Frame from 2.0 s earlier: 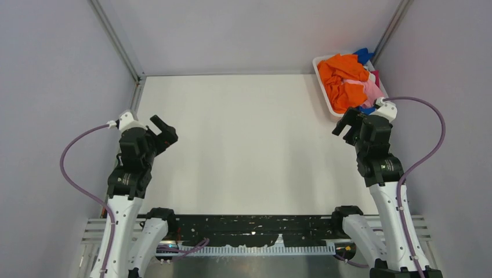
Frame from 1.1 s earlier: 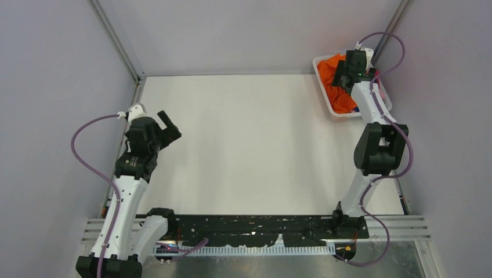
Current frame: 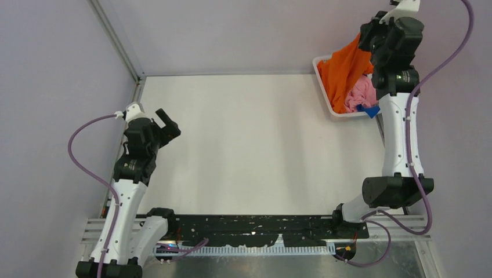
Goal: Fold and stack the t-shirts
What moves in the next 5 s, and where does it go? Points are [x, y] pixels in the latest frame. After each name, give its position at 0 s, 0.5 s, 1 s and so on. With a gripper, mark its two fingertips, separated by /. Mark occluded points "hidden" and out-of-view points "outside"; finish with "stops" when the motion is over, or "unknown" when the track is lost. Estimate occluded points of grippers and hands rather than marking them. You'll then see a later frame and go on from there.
orange t-shirt: [345, 72] [308, 82] [237, 124] [251, 164] [254, 174] [255, 174] [261, 156] [254, 126] [255, 140] [258, 154] [262, 154]
robot's left gripper: [154, 136]/[175, 123] [154, 138]/[174, 126] [154, 143]/[174, 129] [168, 156]/[187, 143] [193, 195]/[212, 190] [202, 213]/[211, 211] [217, 158]/[217, 158] [172, 115]/[173, 115] [134, 117]/[135, 117] [169, 119]/[170, 119] [182, 135]/[182, 134]
robot's right gripper: [362, 27]/[363, 27] [302, 2]/[302, 2] [278, 29]/[279, 29] [309, 132]/[310, 132] [317, 130]/[318, 130] [318, 130]/[319, 130] [319, 122]/[320, 122] [347, 94]/[348, 94] [371, 94]/[373, 94] [336, 97]/[337, 97] [303, 108]/[325, 110]

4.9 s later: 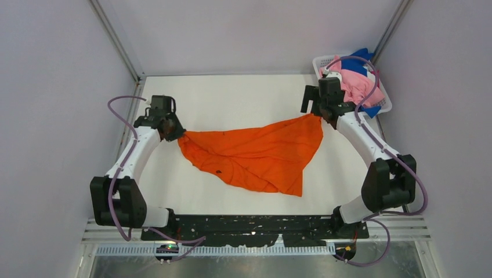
orange t-shirt: [262, 154] [262, 154] [262, 154] [262, 154] [262, 154] [262, 154] [262, 154] [244, 146] [248, 136] [240, 179] [239, 166]
robot's left gripper: [182, 135]/[182, 135] [184, 142]/[184, 142] [184, 144]/[185, 144] [184, 144]/[184, 144] [184, 144]/[184, 144] [183, 144]/[184, 144] [183, 143]/[184, 143] [178, 119]/[178, 119] [142, 106]/[143, 106] [104, 132]/[105, 133] [158, 87]/[159, 87]
robot's right gripper: [304, 107]/[327, 110] [268, 180]/[287, 169] [274, 187]/[288, 178] [281, 181]/[288, 177] [282, 183]/[286, 181] [284, 184]/[285, 183] [293, 172]/[294, 171] [313, 123]/[314, 123] [352, 99]/[353, 98] [362, 122]/[363, 121] [333, 101]/[334, 101]

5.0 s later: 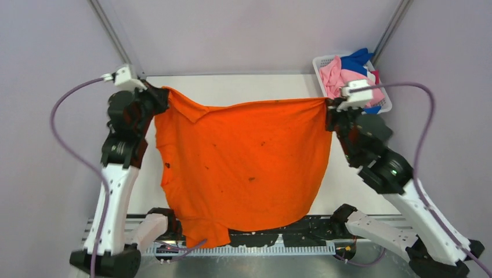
orange t-shirt: [239, 164] [243, 155] stops
robot's left gripper: [165, 89]/[166, 89] [185, 93]/[203, 85] [192, 112]/[209, 101] [205, 150]/[222, 141] [197, 160]/[215, 150] [196, 161]/[215, 152] stops
robot's right gripper: [326, 100]/[327, 100] [296, 98]/[301, 97] [287, 104]/[308, 103] [290, 150]/[311, 151] [316, 180]/[332, 188] [321, 179]/[322, 180] [322, 169]/[322, 169] [320, 184]/[327, 186] [320, 185]/[321, 185] [316, 168]/[316, 168] [312, 166]/[313, 166]

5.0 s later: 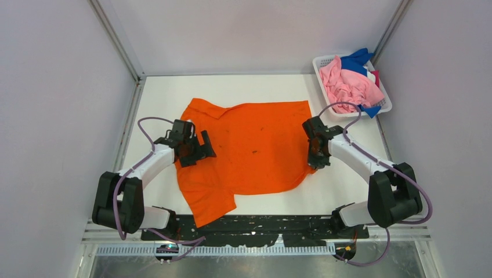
orange t-shirt: [241, 152] [245, 154] [245, 154] [246, 156] [246, 158] [246, 158] [246, 158] [246, 155] [247, 143] stops
robot's left gripper: [196, 163]/[215, 155] [196, 163]/[215, 155] [198, 161]/[217, 153] [194, 170]/[213, 161] [197, 148]/[216, 139] [206, 124]/[221, 111] [208, 116]/[222, 102] [214, 109]/[225, 94] [237, 78]/[243, 62] [238, 76]/[249, 62] [214, 95]/[232, 85]
robot's right gripper: [315, 168]/[316, 168] [311, 172]/[334, 174] [282, 157]/[302, 161] [289, 166]/[309, 172] [289, 155]/[309, 159] [286, 149]/[305, 152] [285, 149]/[304, 152] [285, 149]/[304, 152] [287, 144]/[306, 149] [288, 142]/[307, 146] [293, 126]/[312, 131]

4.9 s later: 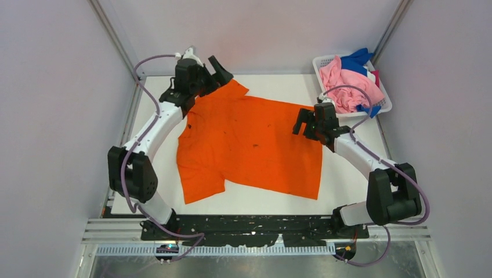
robot's left gripper: [214, 86]/[232, 76] [211, 129]/[227, 118] [204, 134]/[219, 120] [202, 138]/[216, 123] [191, 140]/[208, 127] [180, 205]/[199, 195] [184, 210]/[195, 204] [187, 205]/[195, 201] [198, 198]/[198, 198] [197, 201]/[198, 201] [197, 206]/[198, 205]
robot's right gripper: [294, 130]/[313, 135] [288, 117]/[306, 123] [280, 108]/[297, 115] [276, 101]/[292, 106] [291, 108]/[310, 113] [303, 131]/[323, 138] [303, 130]/[322, 137] [304, 132]/[324, 140] [308, 138]/[328, 145] [312, 172]/[332, 182] [311, 186]/[322, 192]

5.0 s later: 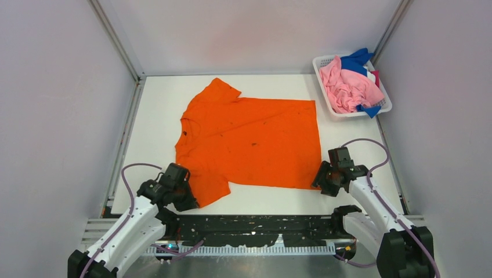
orange t-shirt: [244, 142] [245, 143] [249, 146] [250, 143] [250, 137] [250, 130] stops
robot's left gripper: [197, 206]/[198, 206] [196, 207]/[197, 207] [203, 209]/[203, 208] [211, 191]/[211, 191] [211, 154]/[211, 153] [207, 134]/[208, 133] [207, 122]/[208, 122] [212, 107]/[213, 106] [200, 110]/[215, 98] [196, 147]/[213, 136] [191, 154]/[208, 143]
robot's right gripper: [311, 186]/[321, 192] [317, 185]/[317, 186] [323, 186]/[324, 187] [317, 177]/[318, 177] [315, 161]/[316, 161] [321, 151]/[322, 152] [319, 149]/[320, 150] [315, 135]/[323, 142] [310, 126]/[327, 137] [289, 142]/[308, 150] [295, 148]/[314, 155]

